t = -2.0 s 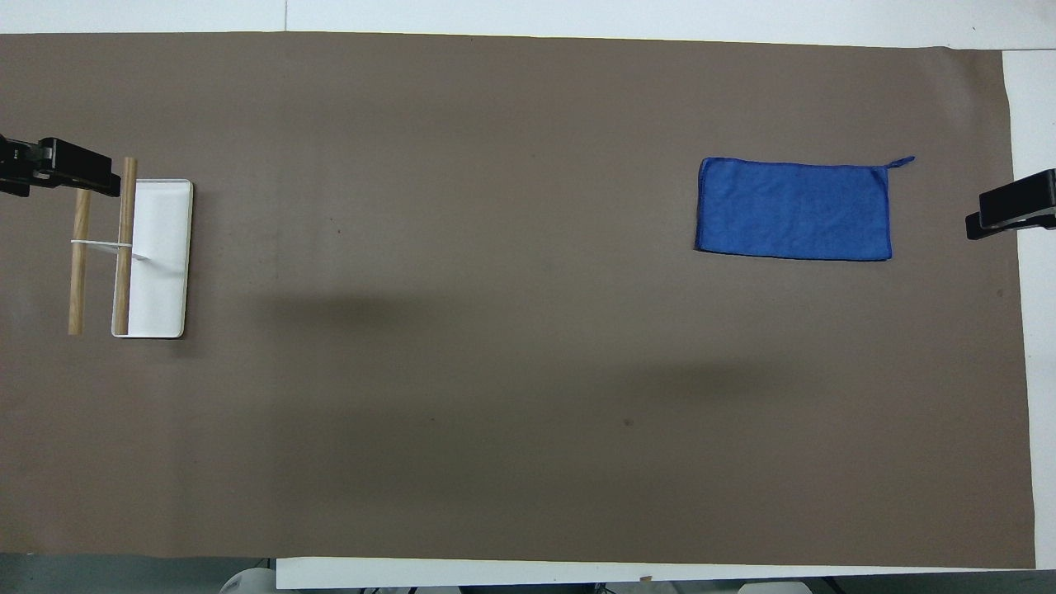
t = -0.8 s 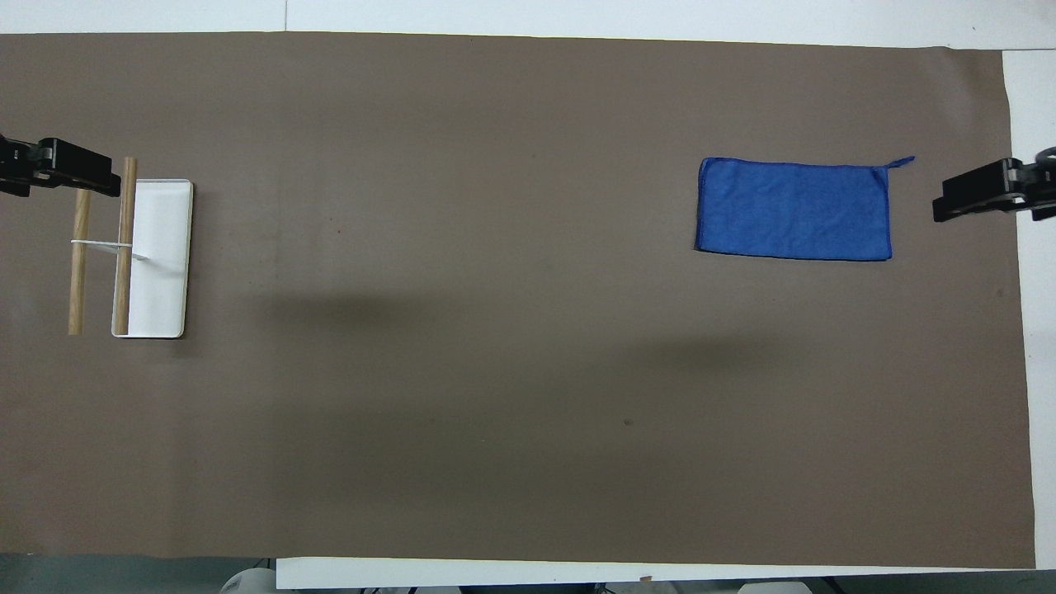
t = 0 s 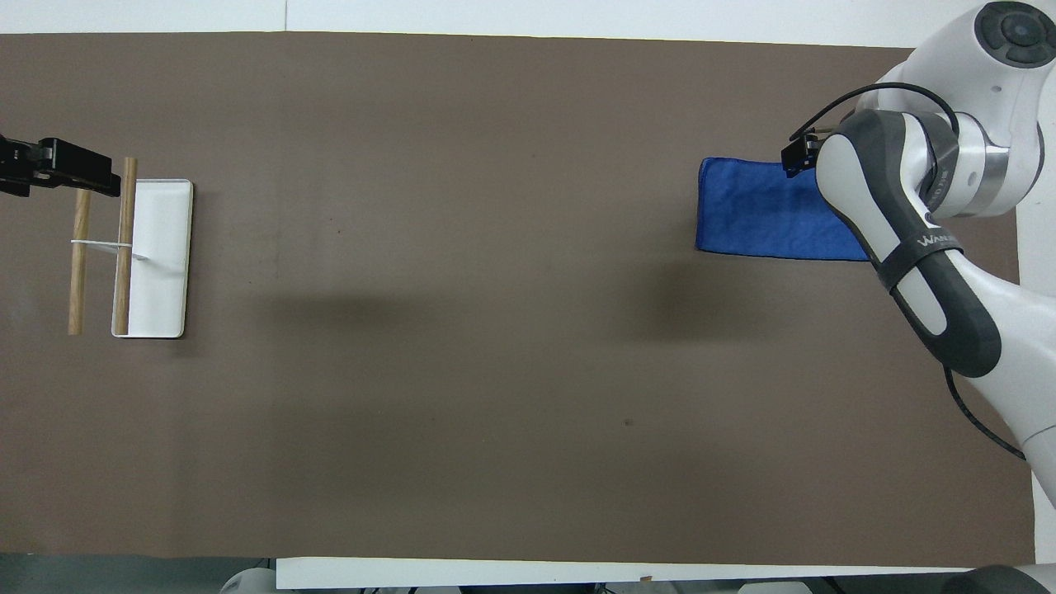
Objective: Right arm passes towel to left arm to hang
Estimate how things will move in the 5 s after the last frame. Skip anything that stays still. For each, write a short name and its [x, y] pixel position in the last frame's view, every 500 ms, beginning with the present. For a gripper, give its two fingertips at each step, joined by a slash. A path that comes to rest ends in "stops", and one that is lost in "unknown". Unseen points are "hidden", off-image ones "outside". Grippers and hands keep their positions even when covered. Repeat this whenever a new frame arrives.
blue towel: [794, 210] [794, 210] [794, 209] [797, 208] [788, 208] [731, 206] [611, 192] [497, 157] [430, 147] [408, 162] [377, 190]
robot's left gripper: [107, 185]/[22, 185] [107, 185]/[22, 186] [108, 185]/[22, 186] [108, 185]/[23, 186] [108, 185]/[23, 186] [115, 164]/[30, 172] [149, 159]/[67, 181] [206, 153]/[151, 216] [274, 152]/[260, 231] [280, 96]/[279, 176] [330, 89]/[324, 169]
robot's right gripper: [850, 168]/[789, 171] [834, 186]/[778, 188] [825, 201]/[776, 203] [810, 206]/[787, 207] [790, 204]/[788, 204] [741, 175]/[740, 175] [633, 152]/[632, 150] [510, 122]/[510, 119] [461, 118]/[461, 115] [421, 136]/[421, 133] [389, 163]/[389, 160]

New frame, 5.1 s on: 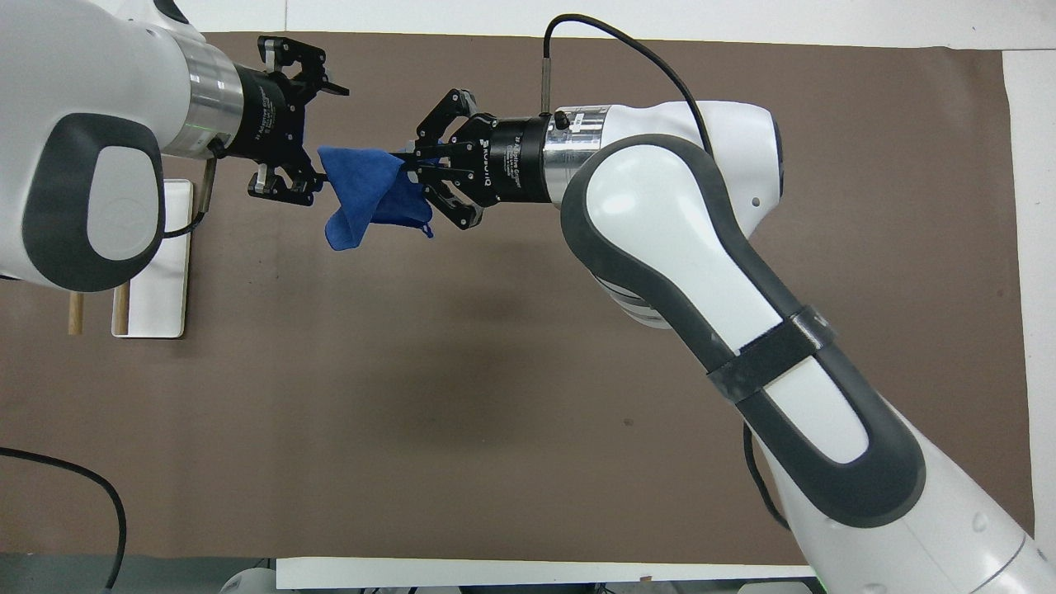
blue towel: [373, 193] [376, 190] [376, 190] [379, 185] [381, 200] [364, 187] [283, 173] [196, 181] [175, 198] [139, 191] [108, 186]
robot's left gripper: [336, 94]/[329, 173] [352, 124]/[343, 193] [359, 152]/[356, 174] [356, 156]/[355, 158] [337, 147]/[337, 148] [312, 140]/[311, 141] [248, 146]/[247, 148] [148, 153]/[147, 155] [116, 162]/[115, 163] [66, 162]/[65, 163] [17, 159]/[16, 160]
robot's right gripper: [389, 163]/[389, 160] [393, 159]/[393, 156] [394, 159]/[393, 156] [395, 161]/[394, 151] [414, 184]/[404, 114] [541, 188]/[489, 141] [763, 158]/[694, 143] [955, 181]/[864, 170] outside/[995, 228] outside/[1014, 240] outside/[991, 245]

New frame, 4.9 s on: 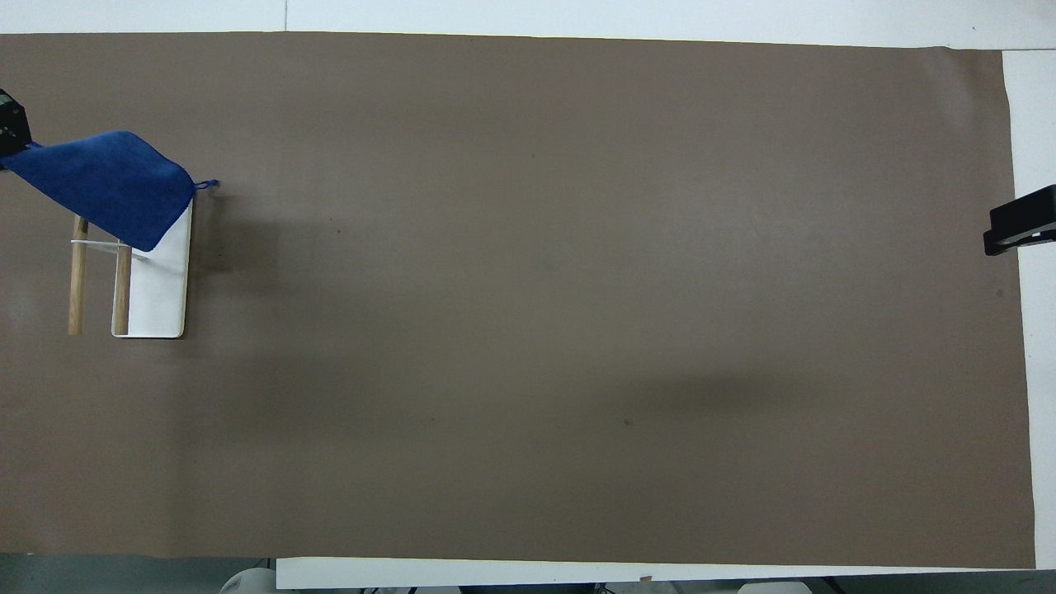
blue towel: [114, 186] [88, 186] [81, 185] [98, 192] [103, 195] [97, 197] [94, 202] [92, 205] [104, 208] [125, 211] [125, 211]
robot's left gripper: [26, 159]/[25, 160] outside outside outside [3, 181]/[1, 182] [0, 201]/outside outside [4, 228]/[0, 229] [14, 227]/outside [24, 213]/outside [61, 187]/outside

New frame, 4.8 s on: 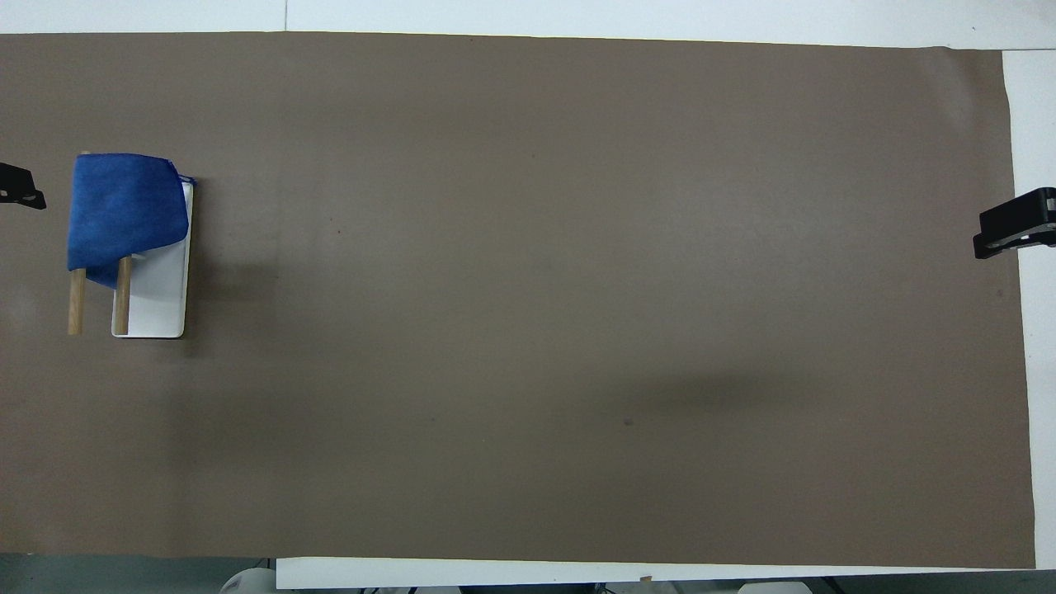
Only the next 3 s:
robot's left gripper: [29, 200]/outside [100, 188]/[20, 201] [111, 186]/[28, 197] [124, 189]/[41, 197] stops

